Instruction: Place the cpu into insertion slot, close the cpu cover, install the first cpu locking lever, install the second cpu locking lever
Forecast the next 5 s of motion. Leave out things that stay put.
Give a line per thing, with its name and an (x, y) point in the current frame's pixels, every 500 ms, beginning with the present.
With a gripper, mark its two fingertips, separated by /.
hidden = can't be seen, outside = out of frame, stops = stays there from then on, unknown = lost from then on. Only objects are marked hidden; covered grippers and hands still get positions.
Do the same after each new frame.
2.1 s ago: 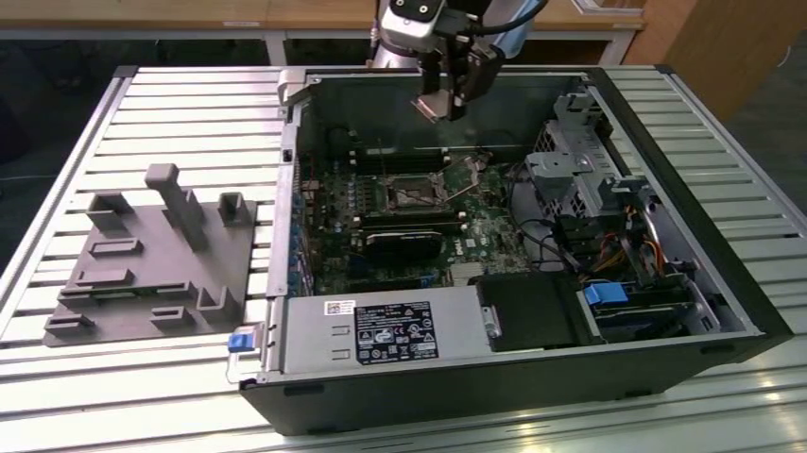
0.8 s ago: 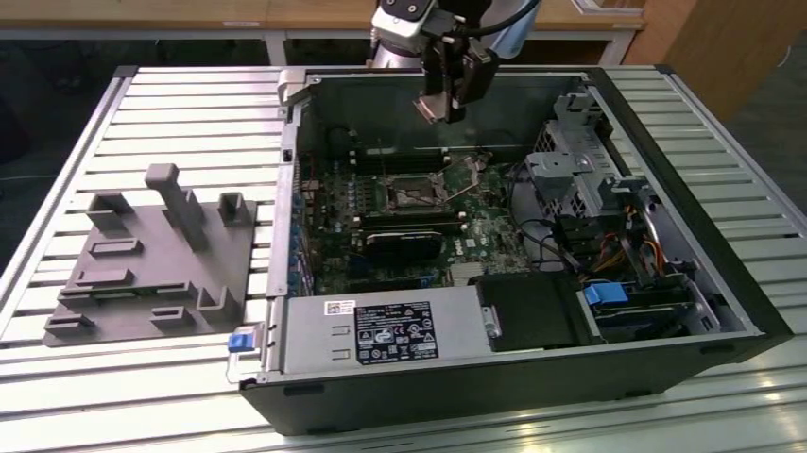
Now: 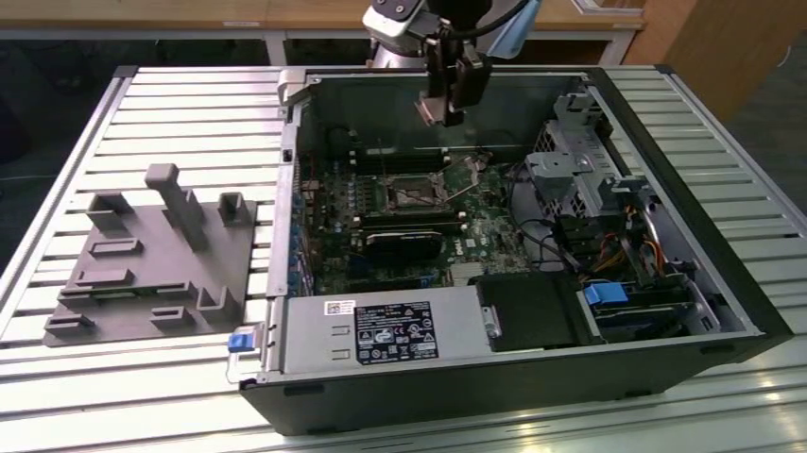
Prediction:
silver cpu chip: (440, 107) (440, 110) (441, 114) (441, 117) (441, 120) (441, 124) (440, 129) (440, 132) (438, 137) (435, 141) (432, 146)
gripper: (449, 138)/(436, 114) (448, 141)/(438, 117) (447, 143)/(440, 119) (445, 146)/(440, 121) (444, 150)/(440, 125) (443, 155)/(440, 130) (442, 158)/(440, 134) (441, 161)/(440, 136) (442, 164)/(437, 139) (438, 168)/(432, 144) (435, 171)/(429, 147)

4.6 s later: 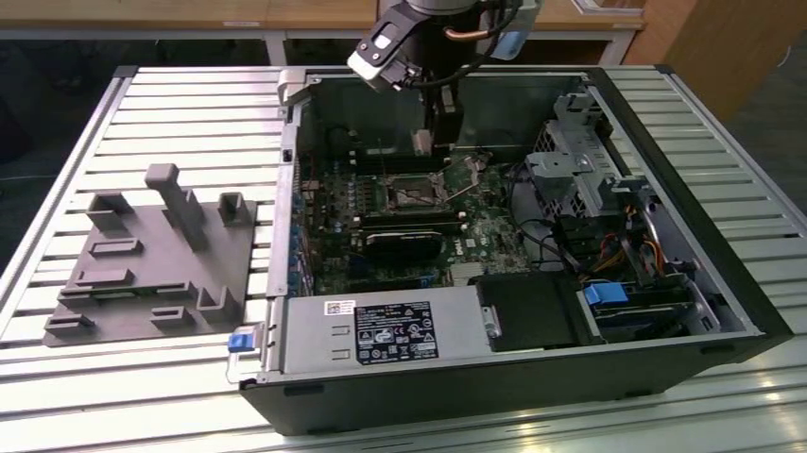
silver cpu chip: (434, 142) (432, 147) (430, 152) (428, 156) (428, 158) (427, 159) (426, 160) (426, 161) (426, 164) stops
gripper: (437, 168)/(431, 144) (435, 172)/(429, 148) (433, 177)/(427, 153) (432, 180)/(427, 157) (432, 183)/(426, 159) (431, 184)/(425, 160) (431, 184)/(425, 161) (431, 186)/(425, 162) (430, 188)/(425, 165) stops

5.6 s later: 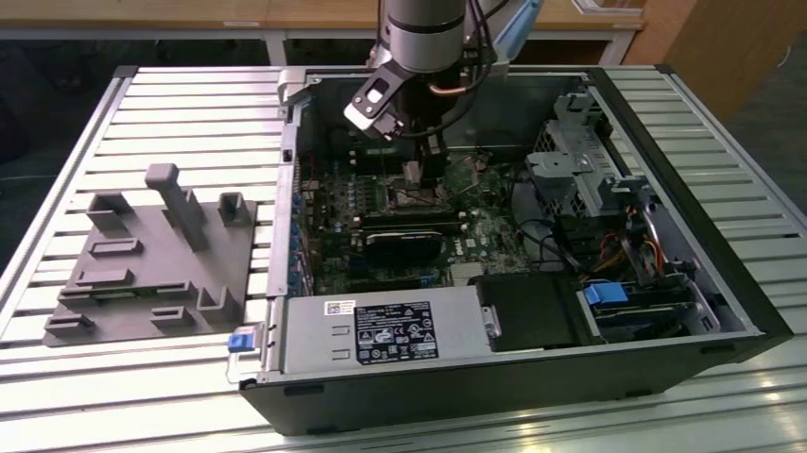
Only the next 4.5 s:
silver cpu chip: (422, 172) (420, 176) (419, 178) (419, 179) (419, 180) (418, 182) (417, 184) (416, 186) stops
gripper: (427, 195)/(422, 172) (424, 198)/(419, 175) (422, 200)/(417, 178) (422, 201)/(417, 179) (422, 202)/(417, 180) (421, 203)/(416, 181) (420, 205)/(415, 183) stops

